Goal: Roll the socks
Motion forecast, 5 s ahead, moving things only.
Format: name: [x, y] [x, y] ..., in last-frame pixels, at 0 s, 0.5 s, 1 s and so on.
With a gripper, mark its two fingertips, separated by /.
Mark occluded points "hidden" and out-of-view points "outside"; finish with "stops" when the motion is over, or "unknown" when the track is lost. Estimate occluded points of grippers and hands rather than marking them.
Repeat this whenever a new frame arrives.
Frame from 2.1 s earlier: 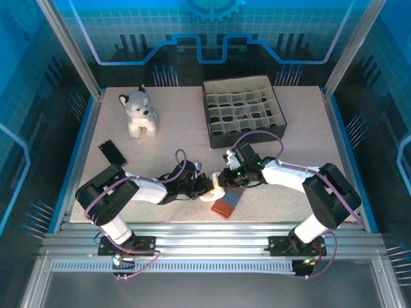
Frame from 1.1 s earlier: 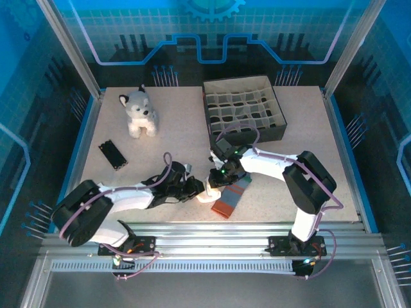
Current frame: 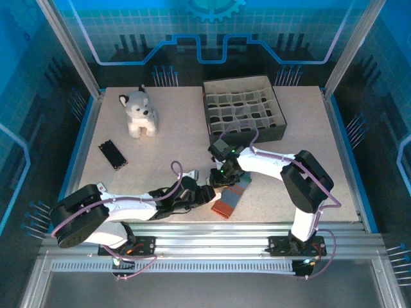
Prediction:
robot's left gripper: [208, 195]/[214, 192] [212, 194]/[218, 192] [195, 188]/[202, 186] [203, 190]/[208, 187] [208, 190]/[213, 188] [209, 191]/[210, 190] [207, 191]/[208, 190] [205, 190]/[206, 190] stops
robot's right gripper: [215, 187]/[221, 186] [216, 188]/[223, 188] [217, 188]/[224, 188] [217, 188]/[224, 188] [218, 188]/[224, 188] [217, 187]/[224, 187] [223, 185]/[230, 186] [217, 184]/[223, 186] [213, 186]/[217, 187] [212, 186]/[217, 188] [212, 186]/[212, 186]

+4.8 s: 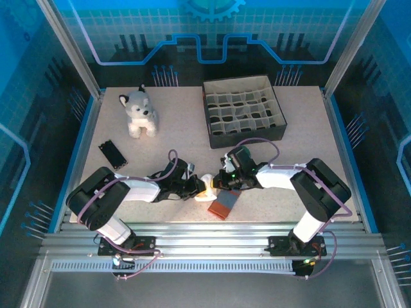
white sock: [206, 189] [205, 187] [207, 191] [208, 192] [208, 193] [208, 193] [207, 195] [207, 194] [208, 187] [207, 173] [212, 149]
robot's left gripper: [205, 190]/[206, 189] [194, 190]/[198, 188] [188, 192]/[191, 190] [200, 196]/[204, 192] [200, 196]/[204, 194] [200, 196]/[203, 194] [199, 195]/[205, 191] [202, 194]/[206, 190] [205, 189]/[205, 188] [203, 171]/[203, 171] [203, 152]/[204, 152]
robot's right gripper: [213, 186]/[213, 186] [210, 183]/[210, 183] [212, 187]/[212, 187] [211, 190]/[214, 188] [211, 189]/[219, 188] [209, 190]/[218, 189] [209, 194]/[213, 193] [208, 193]/[210, 193] [210, 191]/[212, 191] [210, 174]/[218, 172] [231, 144]/[240, 144]

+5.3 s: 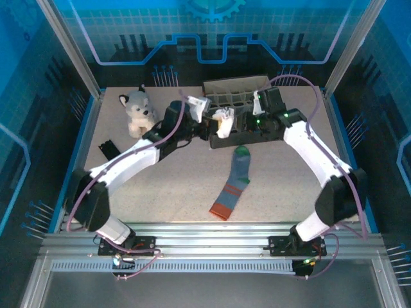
white sock: [224, 122] [236, 99] [231, 103] [227, 107] [226, 108] [228, 111] [234, 116] [230, 119] [223, 123] [217, 124] [217, 124]
gray compartment organizer box: [244, 112] [244, 112] [244, 112] [243, 112] [242, 112] [242, 113] [243, 114] [241, 114] [236, 115] [231, 116] [231, 116]
robot's left gripper: [218, 123]/[218, 123] [230, 99]/[231, 99] [228, 107]/[228, 107] [221, 107]/[222, 107] [221, 109]/[221, 109] [223, 111]/[223, 111] [229, 117]/[229, 117] [226, 117]/[230, 119] [219, 119]/[224, 122] [211, 101]/[217, 105] [211, 171]/[215, 177]
robot's right gripper: [239, 124]/[248, 125] [244, 110]/[249, 111] [242, 115]/[246, 115] [242, 117]/[246, 118] [243, 120]/[246, 121] [244, 122]/[248, 122] [244, 122]/[247, 122] [243, 111]/[249, 112] [240, 106]/[245, 107] [247, 118]/[252, 119] [240, 173]/[244, 173]

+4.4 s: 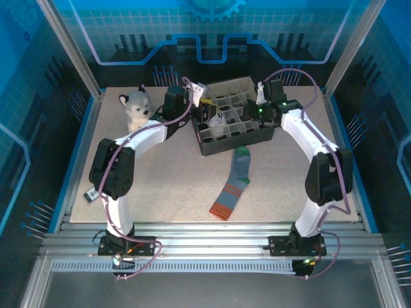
gray sock with orange cuff and green toe: [234, 183] [234, 183] [234, 183] [234, 183] [235, 180] [238, 173] stops
robot's left gripper: [211, 103]/[217, 107] [215, 151]/[219, 156] [202, 206]/[200, 215] [216, 209]/[212, 217] [221, 208]/[220, 209] [226, 198]/[226, 198] [221, 197]/[221, 197] [221, 191]/[221, 191] stops
robot's right gripper: [244, 113]/[250, 114] [242, 166]/[247, 166] [238, 188]/[242, 187] [242, 197]/[247, 195] [241, 185]/[247, 185] [243, 173]/[248, 171] [234, 196]/[241, 189] [228, 204]/[235, 197] [227, 201]/[236, 193] [229, 201]/[240, 190] [227, 201]/[227, 200]

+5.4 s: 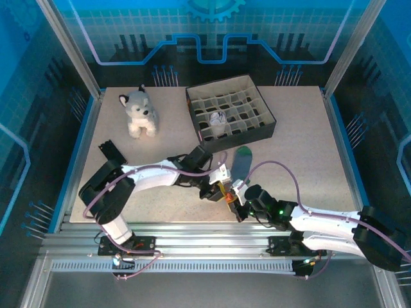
robot's left gripper: [224, 193]/[224, 197] [219, 191]/[220, 198] [222, 196]/[222, 208] [222, 189]/[222, 213] [223, 200]/[222, 206] [224, 197]/[224, 201] [227, 195]/[227, 195] [228, 196]/[228, 196] [218, 179]/[226, 197] [213, 184]/[218, 204] [226, 194]/[225, 204]
robot's right gripper: [229, 202]/[229, 202] [236, 204]/[236, 204] [233, 205]/[233, 205] [231, 208]/[231, 207] [232, 208]/[232, 208] [234, 205]/[234, 205] [235, 204]/[241, 202] [237, 203]/[244, 201] stops

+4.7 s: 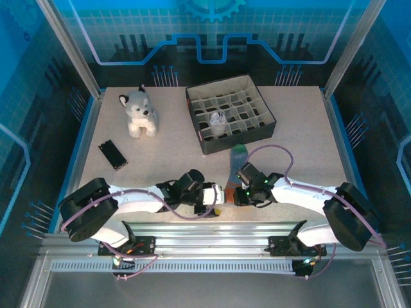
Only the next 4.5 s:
gray sock with orange cuff and green toe: [237, 175] [237, 175] [238, 175] [237, 177] [235, 179] [233, 179] [232, 180] [231, 182] [232, 181] [234, 180]
robot's left gripper: [219, 193]/[220, 210] [225, 196]/[223, 206] [228, 196]/[226, 202] [225, 198]/[225, 199] [222, 200]/[222, 200] [220, 202]/[220, 203] [219, 202]/[219, 202] [216, 197]/[215, 201] [214, 192]/[213, 199] [223, 196]/[220, 204]
robot's right gripper: [237, 200]/[242, 200] [237, 201]/[242, 200] [237, 201]/[242, 201] [237, 204]/[246, 203] [231, 206]/[238, 200] [222, 211]/[229, 202] [224, 206]/[224, 205] [226, 203]/[226, 203] [230, 204]/[230, 204] [234, 201]/[234, 201]

